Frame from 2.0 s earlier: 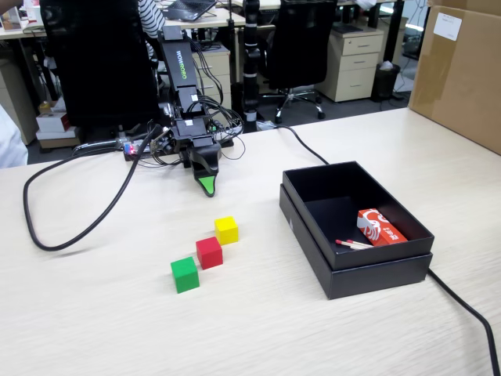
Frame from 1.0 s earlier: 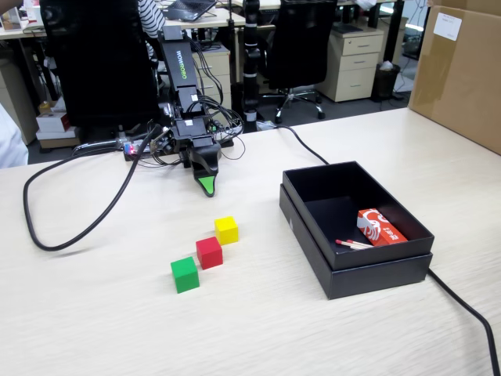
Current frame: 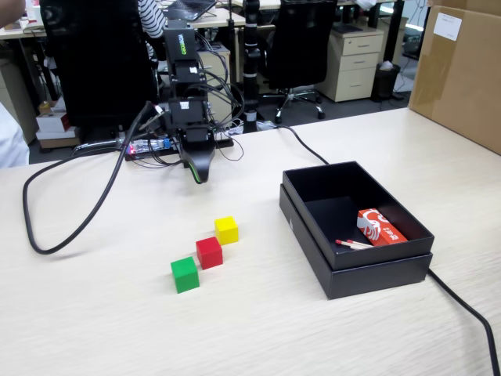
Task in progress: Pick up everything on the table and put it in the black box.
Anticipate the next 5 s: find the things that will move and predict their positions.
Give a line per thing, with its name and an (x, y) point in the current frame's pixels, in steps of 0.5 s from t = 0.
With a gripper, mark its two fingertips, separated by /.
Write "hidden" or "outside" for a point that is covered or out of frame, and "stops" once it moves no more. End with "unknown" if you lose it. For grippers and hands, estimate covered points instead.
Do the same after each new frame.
green cube: (185, 275) (185, 275) (185, 275) (185, 275) (218, 253) (273, 217) (328, 181) (337, 188) (335, 206) stops
robot gripper: (199, 183)/(204, 182) (181, 203)/(180, 206) (174, 243)/(171, 252) (183, 263)/(182, 281) (217, 250)/(223, 268) (269, 216)/(284, 226) (320, 181)/(345, 185) (323, 168)/(351, 165) (313, 161)/(343, 150) (236, 190)/(256, 192) (209, 229)/(218, 241)

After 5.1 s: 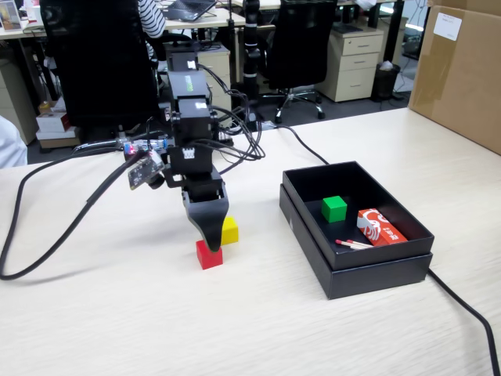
red cube: (209, 253) (208, 251) (238, 202) (292, 186) (314, 210) (313, 222) stops
yellow cube: (226, 230) (226, 230) (226, 230) (226, 230) (226, 230) (226, 230) (226, 230) (226, 230) (226, 230) (241, 212) (315, 154)
robot gripper: (207, 237)/(214, 251) (206, 250)/(209, 265) (230, 206)/(240, 215) (284, 188)/(301, 197) (307, 200)/(332, 211) (288, 191)/(318, 197) (245, 170)/(267, 171) (220, 198)/(235, 212) (220, 221)/(232, 237) (237, 214)/(246, 223) (306, 157)/(325, 158)

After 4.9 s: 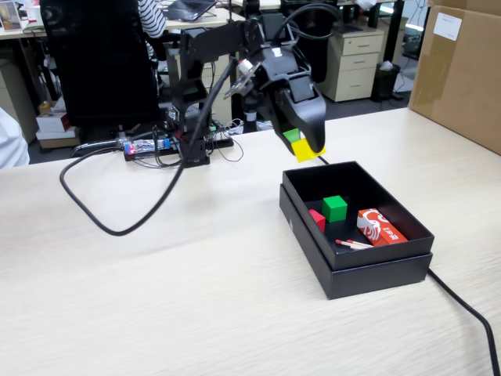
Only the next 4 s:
yellow cube: (308, 148) (322, 177) (313, 201) (316, 209) stops
robot gripper: (298, 153)/(318, 152) (313, 177)/(332, 184) (303, 192)/(325, 201) (286, 187)/(311, 193) (240, 178)/(254, 179) (205, 173)/(209, 167) (206, 181)/(210, 170) (207, 189)/(212, 173) (208, 196)/(213, 175)

